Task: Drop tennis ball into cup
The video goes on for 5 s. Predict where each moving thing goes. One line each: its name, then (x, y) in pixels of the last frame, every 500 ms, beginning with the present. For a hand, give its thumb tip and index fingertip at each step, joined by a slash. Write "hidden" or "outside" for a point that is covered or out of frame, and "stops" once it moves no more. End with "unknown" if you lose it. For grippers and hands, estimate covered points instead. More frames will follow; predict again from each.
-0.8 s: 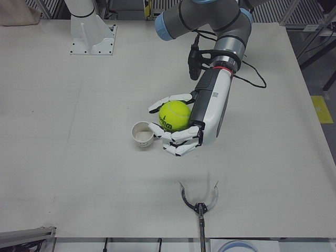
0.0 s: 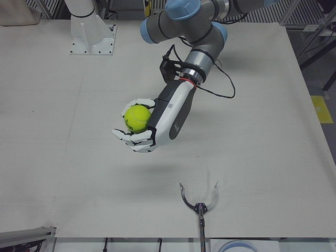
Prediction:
yellow tennis ball: (138, 119) (134, 117) (130, 116) (127, 114) (129, 114) (132, 113) (135, 113) (139, 120) (143, 132) (144, 134) (144, 134)
white robot hand: (122, 115)/(113, 131) (120, 114)/(110, 130) (118, 112)/(107, 128) (116, 110)/(105, 128) (117, 106)/(108, 132) (119, 102)/(111, 137) (123, 96)/(117, 144) (123, 96)/(118, 147) (119, 99)/(117, 148) (102, 99)/(99, 161) (113, 117)/(119, 189)

